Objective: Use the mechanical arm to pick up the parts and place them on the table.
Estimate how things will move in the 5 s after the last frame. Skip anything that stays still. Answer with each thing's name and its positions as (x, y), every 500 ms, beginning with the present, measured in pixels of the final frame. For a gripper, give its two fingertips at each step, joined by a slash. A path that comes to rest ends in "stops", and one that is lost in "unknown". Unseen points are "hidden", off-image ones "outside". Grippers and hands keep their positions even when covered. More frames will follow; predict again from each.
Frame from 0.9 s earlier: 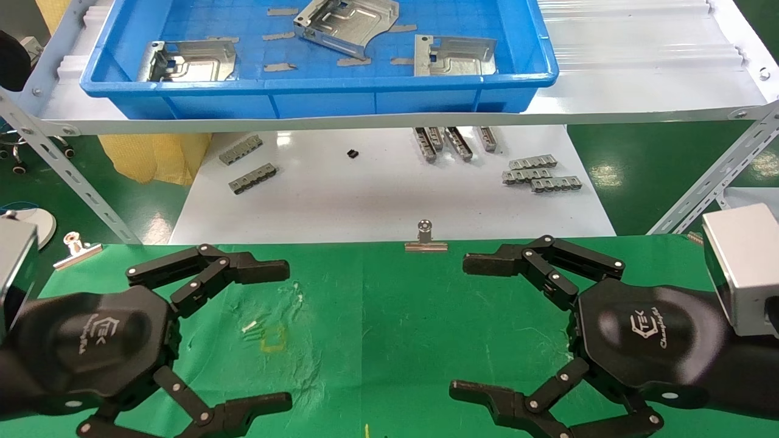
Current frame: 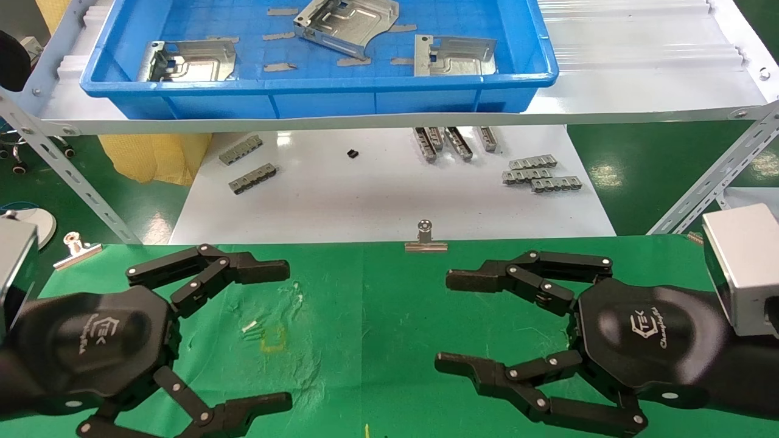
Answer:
stamped silver metal bracket: (347, 21) (347, 21) (347, 21) (347, 21) (347, 21) (347, 21) (347, 19) (341, 32) (304, 121) (273, 223) (267, 347)
robot's left gripper: (288, 384)/(285, 276) (288, 381)/(285, 274) (313, 180)/(288, 113) outside (338, 5)/outside (337, 11)/outside (332, 9)/outside outside outside (260, 185)/(258, 175) (266, 299)/(266, 290)
robot's right gripper: (447, 372)/(451, 279) (437, 341)/(440, 302) (436, 325)/(437, 316) (436, 324)/(437, 317) (436, 324)/(437, 317) (437, 334)/(438, 308) (443, 361)/(447, 286) (455, 386)/(459, 270) (459, 393)/(462, 266) stops

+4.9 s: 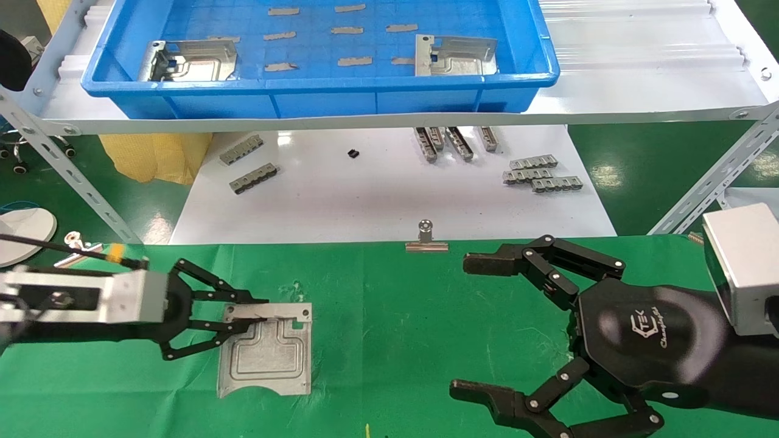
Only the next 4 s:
robot's left gripper: (265, 292)/(265, 283) (270, 301)/(270, 293) (278, 296)/(278, 277) (281, 293)/(277, 254) (286, 299)/(279, 243) (294, 298)/(282, 235) (294, 310)/(282, 236) (290, 353)/(283, 259) (287, 398)/(286, 284)

